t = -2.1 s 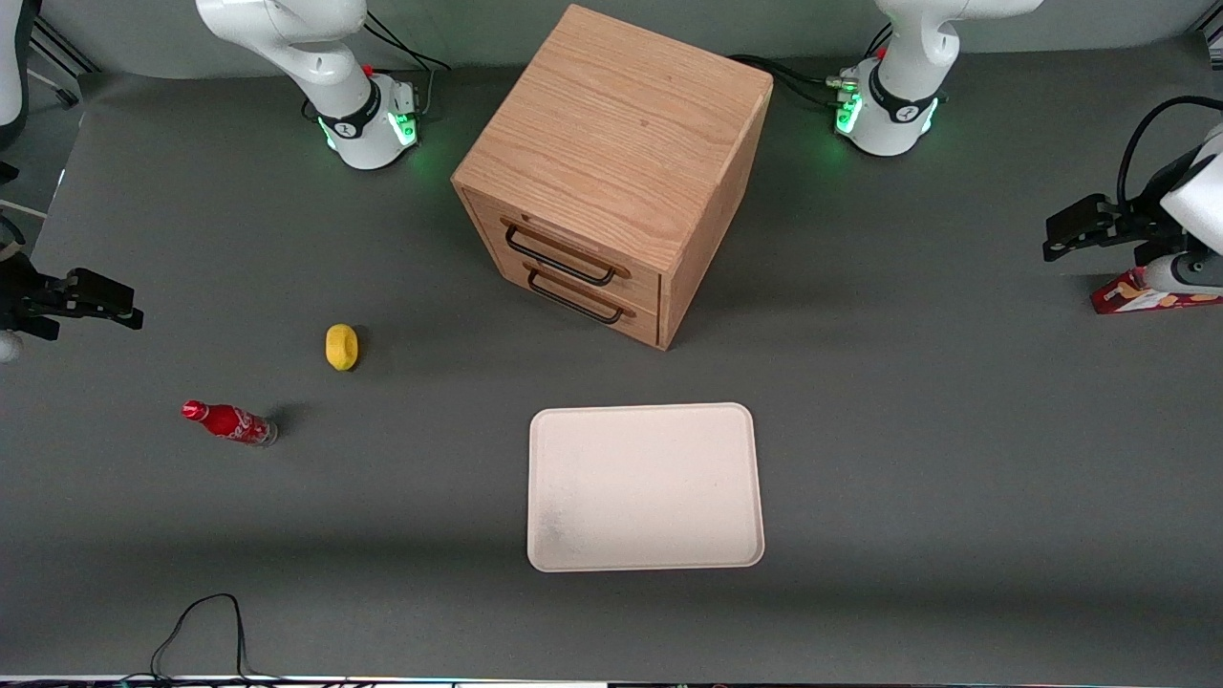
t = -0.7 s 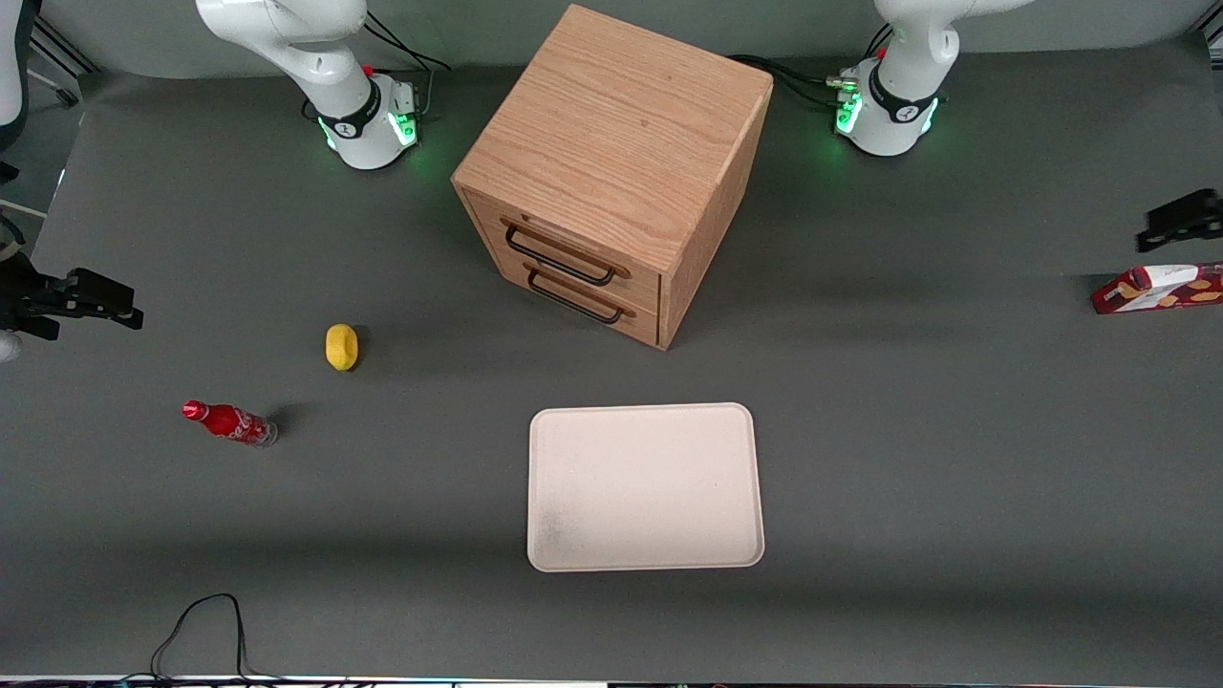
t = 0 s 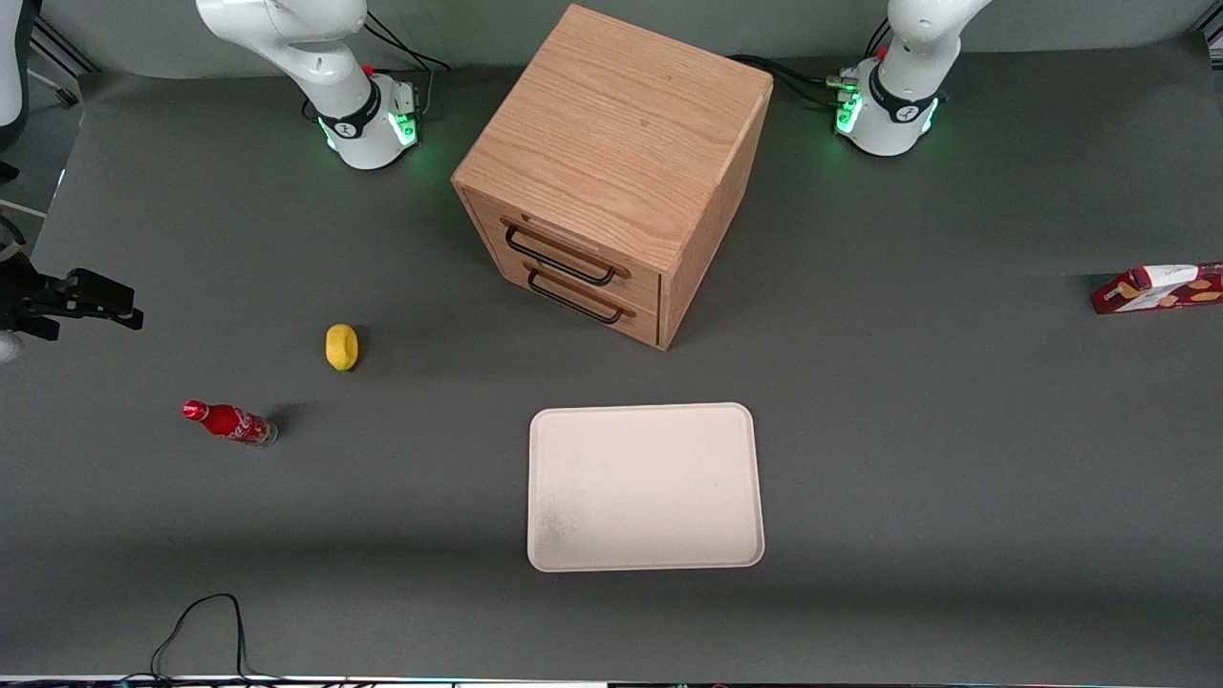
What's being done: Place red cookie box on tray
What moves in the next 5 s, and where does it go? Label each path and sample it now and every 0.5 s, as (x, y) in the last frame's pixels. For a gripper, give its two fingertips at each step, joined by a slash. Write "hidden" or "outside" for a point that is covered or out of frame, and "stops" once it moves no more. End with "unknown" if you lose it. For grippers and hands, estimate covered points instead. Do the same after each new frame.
red cookie box: (1166, 289) (1166, 289) (1166, 289) (1166, 289) (1166, 289) (1166, 289) (1166, 289) (1166, 289) (1166, 289) (1178, 283) (1204, 271)
gripper: outside outside outside outside outside outside (1221, 297)/(1208, 251) (1194, 304)/(1182, 258) (1177, 304)/(1169, 271) (1173, 292)/(1172, 287) (1198, 291)/(1197, 288)

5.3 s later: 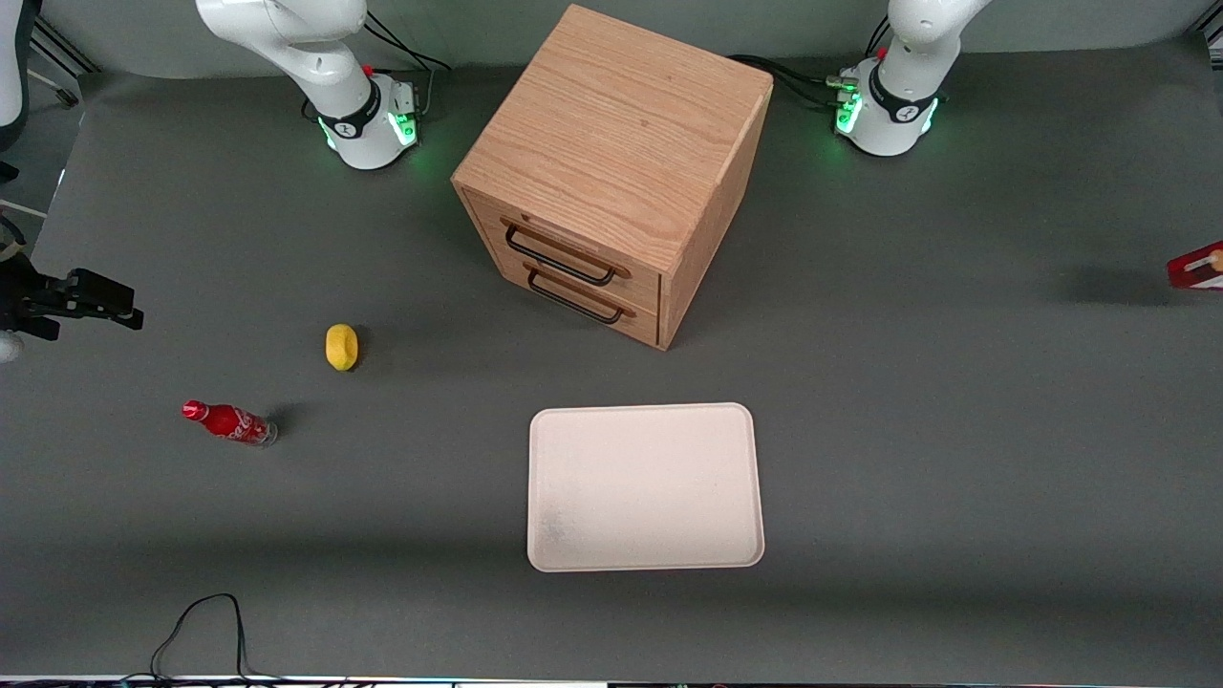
red cookie box: (1221, 264) hidden (1219, 276) (1115, 343) (998, 391) (871, 402) (795, 403) (750, 414) (743, 440) (739, 456) (737, 463)
gripper: outside outside outside (1147, 355)/(1150, 351) (974, 390)/(978, 386) (850, 395)/(854, 393) (773, 392)/(779, 391) (738, 404)/(743, 404) (733, 433)/(737, 433) (739, 452)/(744, 452) (731, 457)/(735, 457)

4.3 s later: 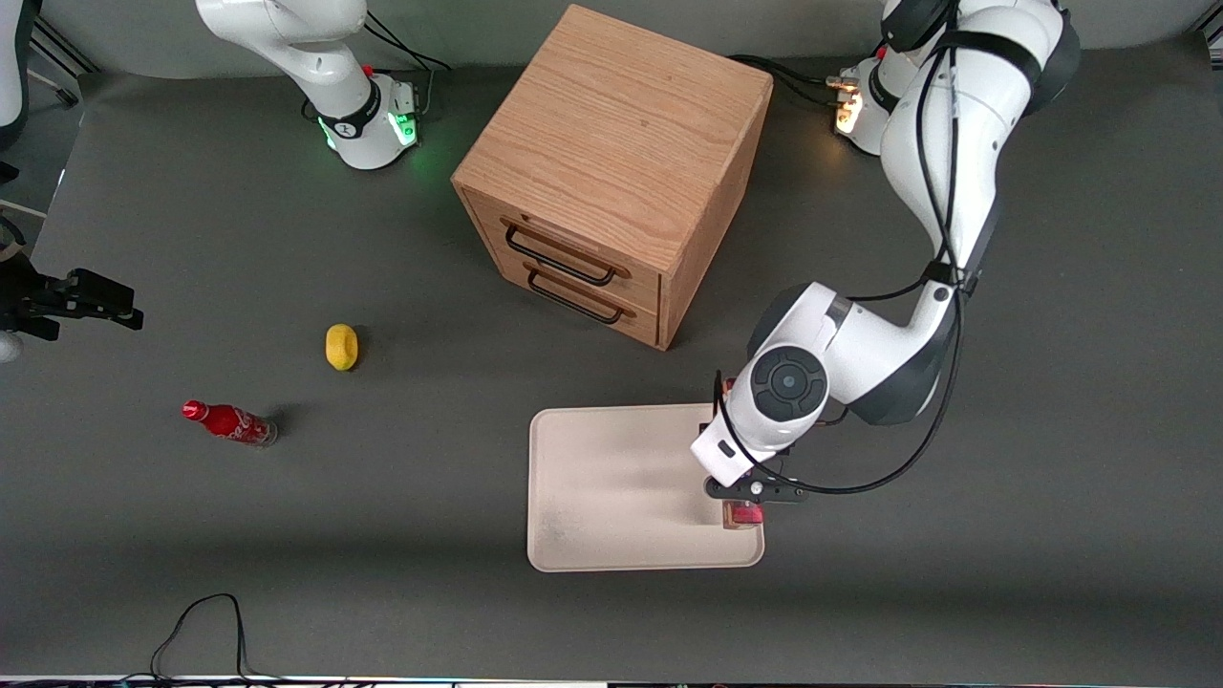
gripper: (736, 446)/(741, 446) (737, 456)/(741, 456) (731, 460)/(735, 460) (722, 465)/(747, 466) (722, 454)/(780, 455) (811, 360)/(886, 361) (992, 276)/(1079, 280) (1025, 256)/(1108, 255) (1033, 260)/(1116, 258) (1027, 268)/(1110, 267) (1035, 287)/(1120, 286)

